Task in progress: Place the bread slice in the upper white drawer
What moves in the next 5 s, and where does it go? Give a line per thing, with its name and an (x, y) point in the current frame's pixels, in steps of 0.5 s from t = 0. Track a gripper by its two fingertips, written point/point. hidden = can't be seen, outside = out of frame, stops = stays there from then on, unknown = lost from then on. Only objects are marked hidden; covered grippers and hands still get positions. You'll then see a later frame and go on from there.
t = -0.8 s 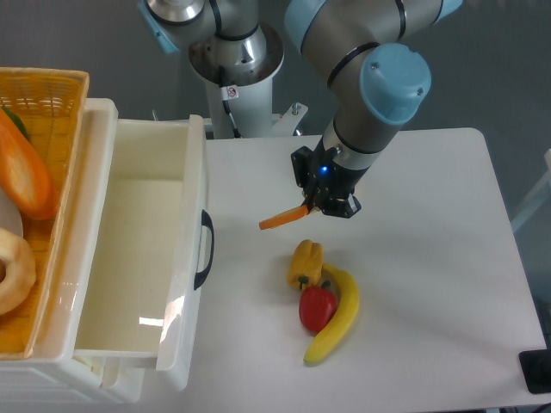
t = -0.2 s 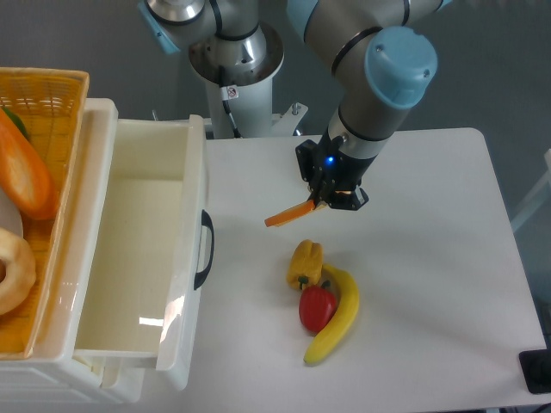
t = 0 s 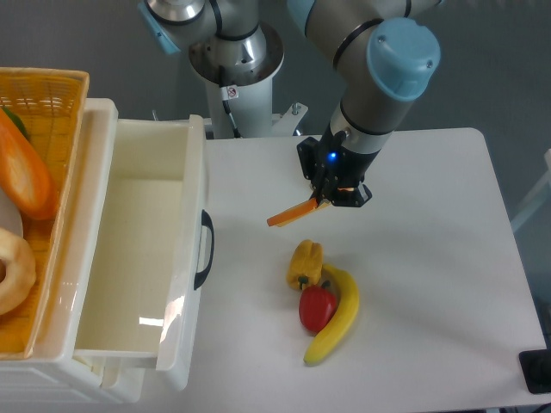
bread slice: (295, 213) (292, 205) (272, 188) (248, 156) (213, 143) (184, 149) (164, 167) (150, 179) (139, 186) (127, 194) (133, 199)
gripper: (324, 203)/(324, 203) (320, 191)/(320, 191) (298, 171)/(298, 171) (274, 131)/(274, 131) (235, 102)/(235, 102) (211, 116)/(211, 116) (189, 146)/(189, 146) (180, 159)/(174, 156) (199, 174)/(155, 156) (209, 175)/(150, 150) (251, 202)/(191, 181)

